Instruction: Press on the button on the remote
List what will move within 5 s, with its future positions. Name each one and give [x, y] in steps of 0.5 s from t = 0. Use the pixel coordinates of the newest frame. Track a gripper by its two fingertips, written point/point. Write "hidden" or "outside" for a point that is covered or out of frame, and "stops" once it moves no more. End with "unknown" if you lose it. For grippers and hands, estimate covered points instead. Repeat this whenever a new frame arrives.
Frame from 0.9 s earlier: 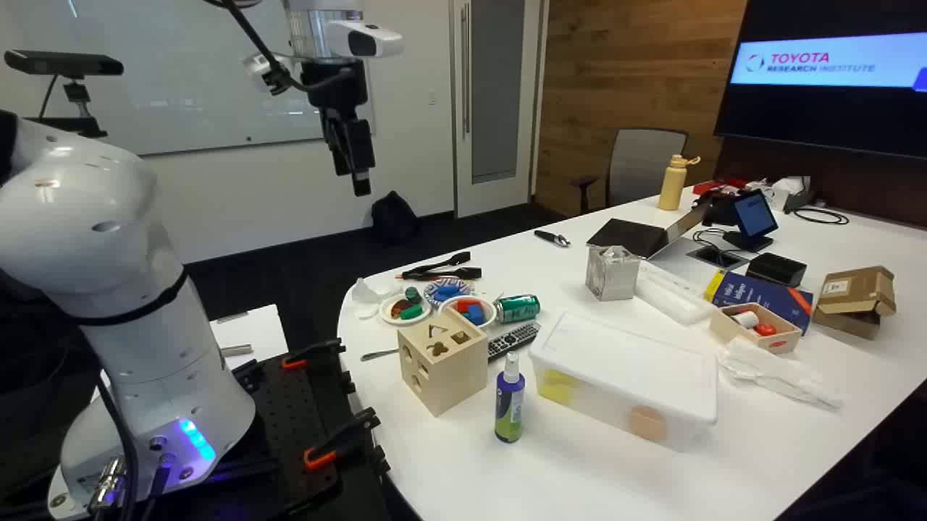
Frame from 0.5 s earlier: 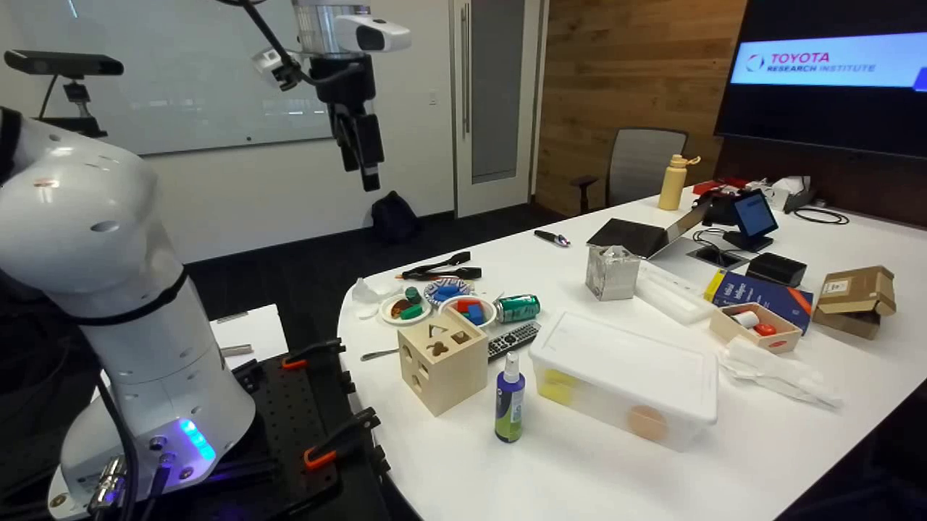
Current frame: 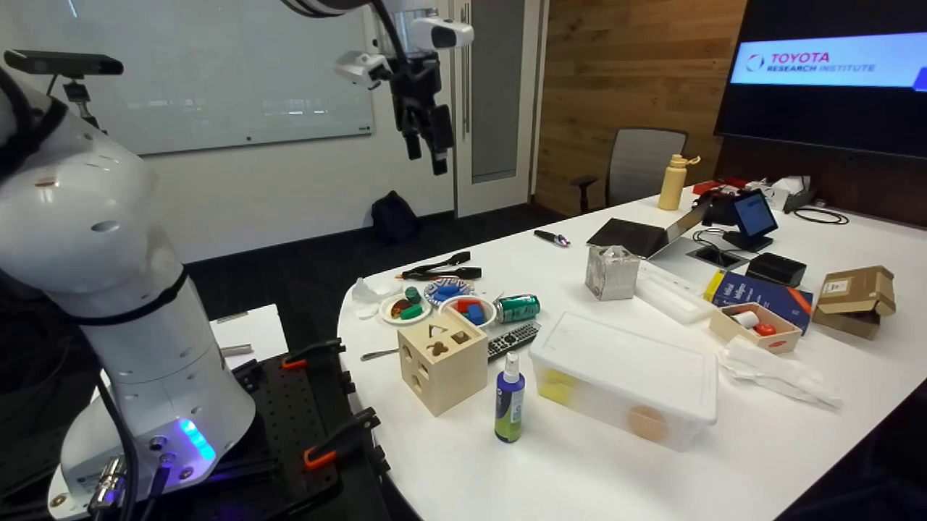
gripper: [441, 173]/[417, 159] [502, 202]/[477, 192] [533, 266]/[510, 253] [522, 291]/[507, 278] [507, 309]/[504, 305] [507, 320]/[507, 320] [510, 329]/[510, 328] [511, 334]/[511, 334] stops

